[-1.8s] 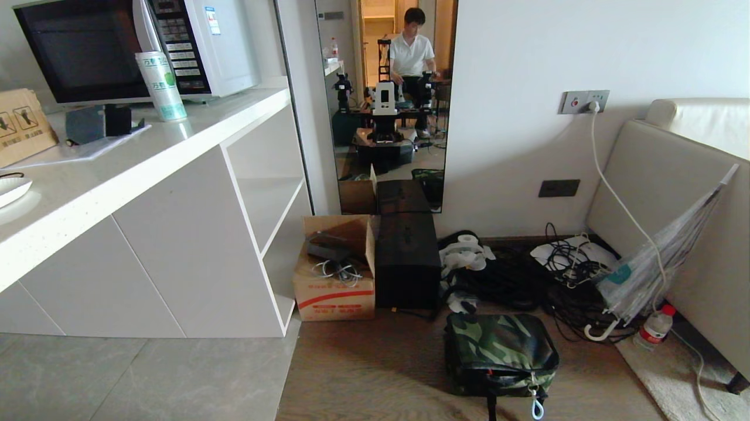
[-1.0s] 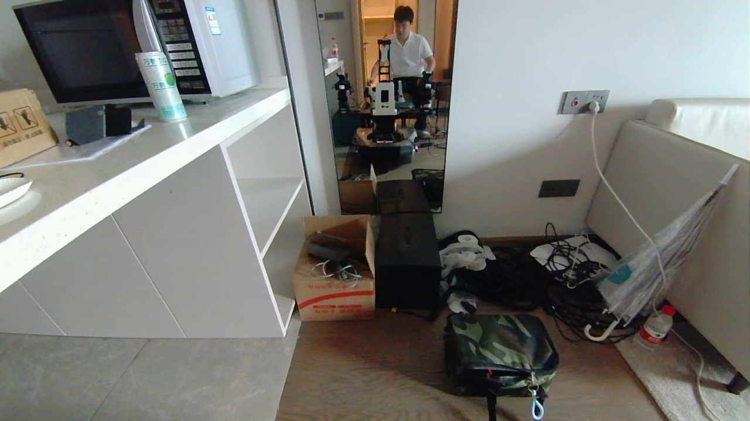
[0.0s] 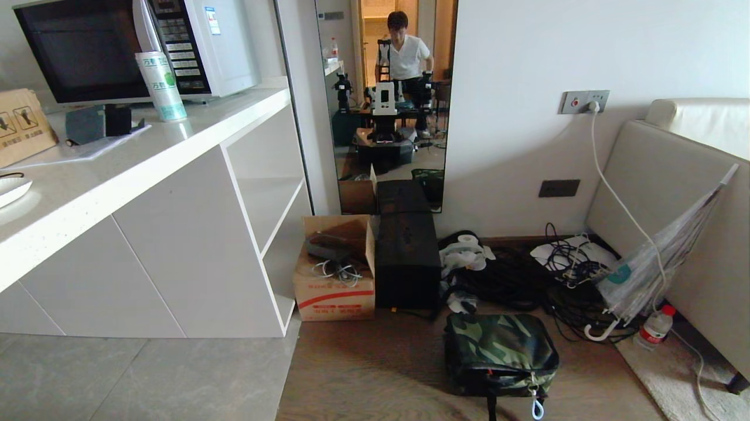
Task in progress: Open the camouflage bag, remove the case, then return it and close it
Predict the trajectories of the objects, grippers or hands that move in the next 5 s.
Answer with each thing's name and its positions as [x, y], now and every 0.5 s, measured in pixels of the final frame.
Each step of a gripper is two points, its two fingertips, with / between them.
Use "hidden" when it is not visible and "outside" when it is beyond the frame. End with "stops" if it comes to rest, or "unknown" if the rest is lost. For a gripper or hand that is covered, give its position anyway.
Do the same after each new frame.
camouflage bag: [500, 354] [500, 354] [500, 354] [500, 354] [500, 354] [500, 354] [500, 348] [502, 333] [505, 316] [509, 299] [513, 282]

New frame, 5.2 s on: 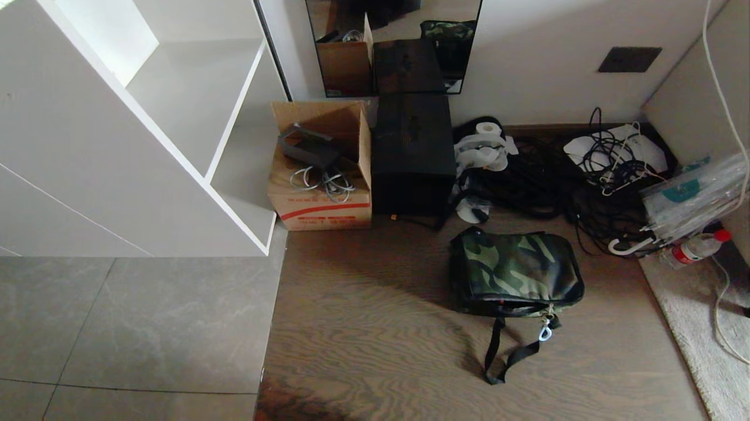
camouflage bag: [516, 275] [522, 259] [531, 242] [542, 226] [551, 215] stops
robot's right gripper: outside outside outside outside outside outside outside [660, 279]/[661, 279] [597, 257]/[598, 257] [594, 301]/[594, 300] [599, 317]/[607, 307]

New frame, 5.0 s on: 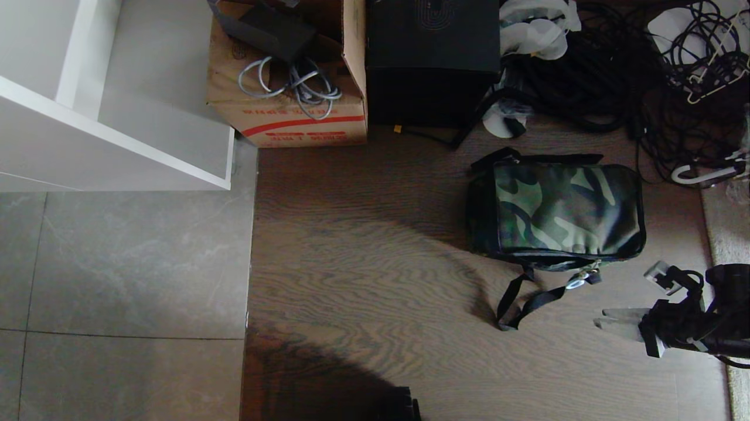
robot's right gripper: [599, 317]/[607, 307] [601, 307]/[620, 286] [597, 296]/[621, 274] [582, 285]/[607, 267] [576, 282]/[602, 263] [575, 284]/[601, 265] [587, 288]/[613, 266] [581, 283]/[607, 268] [575, 281]/[600, 268] [572, 276]/[596, 261] [573, 278]/[591, 266]

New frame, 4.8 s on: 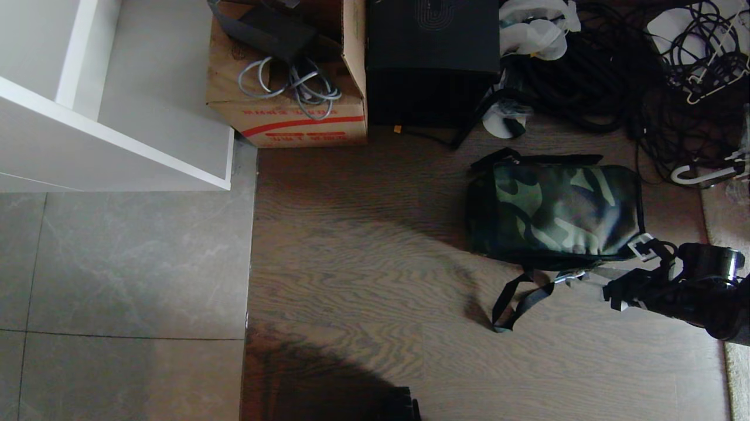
robot's right gripper: [570, 279]/[595, 264] [577, 274]/[588, 267] [583, 270]/[584, 270] [592, 274]/[593, 274] [605, 273]/[606, 272] [618, 271]/[618, 271] [629, 269]/[629, 269] [640, 266]/[641, 266] [654, 265]/[655, 265] [659, 258]/[660, 258] [661, 249]/[662, 249]

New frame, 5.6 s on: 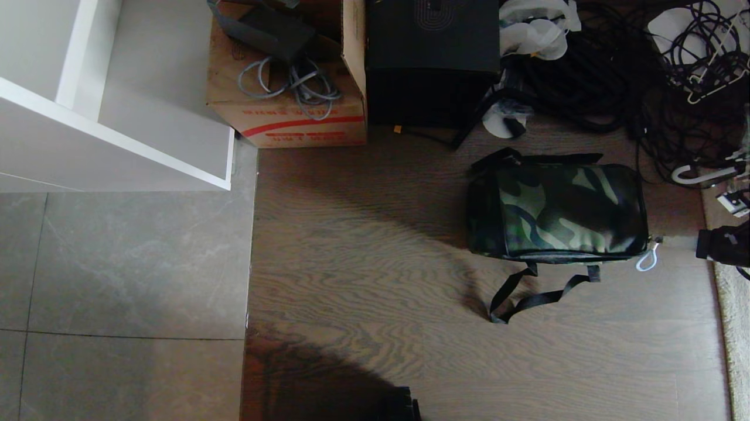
camouflage bag: [557, 210] [557, 210] [558, 209] [557, 210] [557, 210] [557, 211] [557, 211] [557, 214] [558, 221] stops
robot's right gripper: [665, 233]/[666, 233] [664, 219]/[664, 219] [663, 209]/[663, 209] [660, 204]/[661, 204] [660, 206]/[661, 206] [660, 209]/[661, 209] [660, 209]/[660, 210] [660, 210]/[660, 210] [660, 210]/[661, 210] [661, 208]/[661, 208] [670, 191]/[670, 191]

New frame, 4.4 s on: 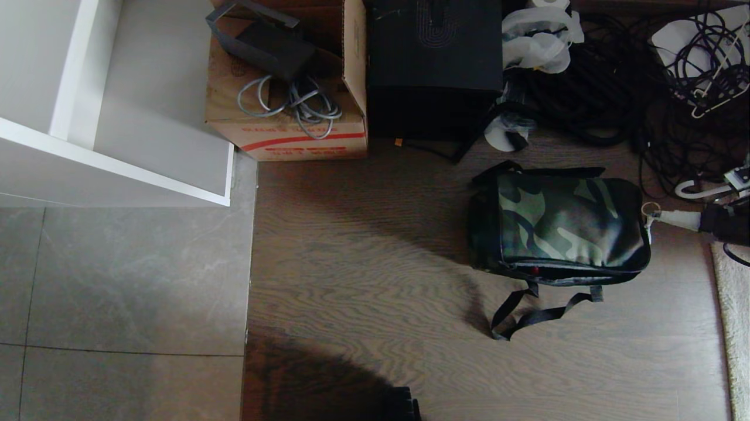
robot's right gripper: [661, 209]/[661, 209] [667, 197]/[667, 197] [665, 181]/[665, 181] [661, 168]/[661, 168] [659, 168]/[659, 169] [659, 183]/[659, 183] [662, 191]/[662, 191] [667, 194]/[667, 195] [683, 216]/[684, 216] [659, 203]/[660, 203] [653, 203]/[662, 215]

